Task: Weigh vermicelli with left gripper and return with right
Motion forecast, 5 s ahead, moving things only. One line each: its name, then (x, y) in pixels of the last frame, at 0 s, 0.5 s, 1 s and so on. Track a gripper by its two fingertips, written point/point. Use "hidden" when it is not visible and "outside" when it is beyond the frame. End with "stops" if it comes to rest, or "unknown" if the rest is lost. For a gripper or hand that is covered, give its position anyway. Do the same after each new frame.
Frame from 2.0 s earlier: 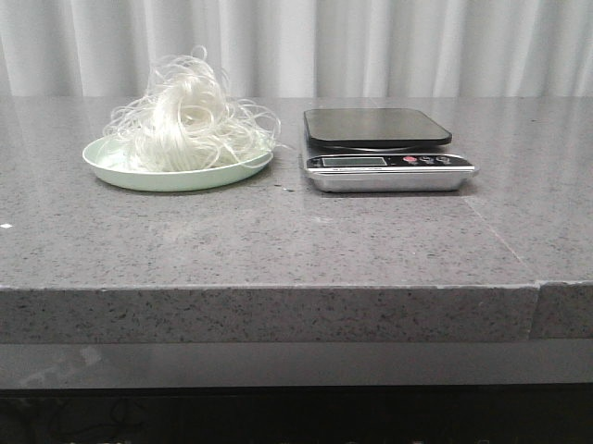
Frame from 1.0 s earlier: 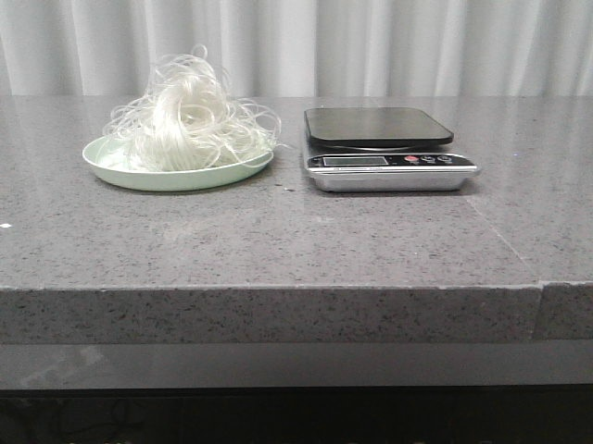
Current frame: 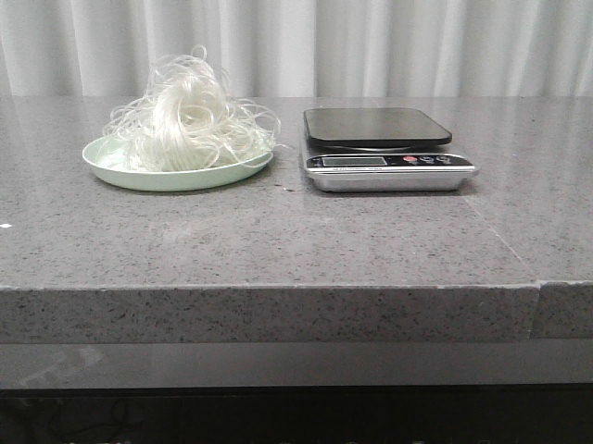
white vermicelli bundle: (189, 124) (189, 124) (189, 124) (189, 125) (195, 116) (218, 40) (326, 18) (392, 57) (395, 70) (399, 83) (400, 88)
left gripper: outside outside outside (190, 97)/(128, 92) (202, 130)/(161, 122) outside outside outside outside outside outside

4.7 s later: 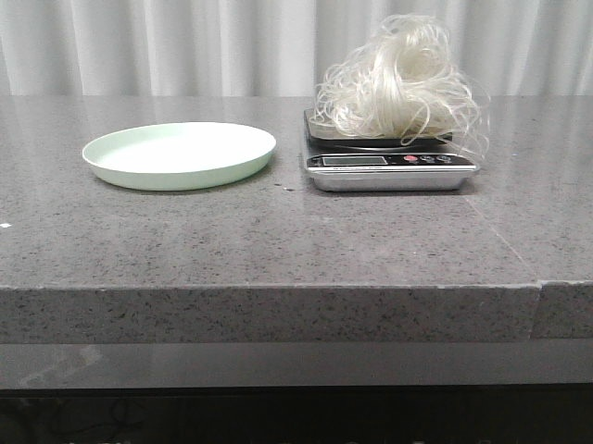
white vermicelli bundle: (400, 88) (400, 88) (400, 88) (400, 92) (399, 94) (337, 52) (240, 40) (183, 96) (188, 120) stops
right gripper: outside outside (397, 26)/(466, 20) (378, 58)/(446, 48) (374, 73)/(425, 62) outside outside (154, 41)/(201, 32) outside outside outside

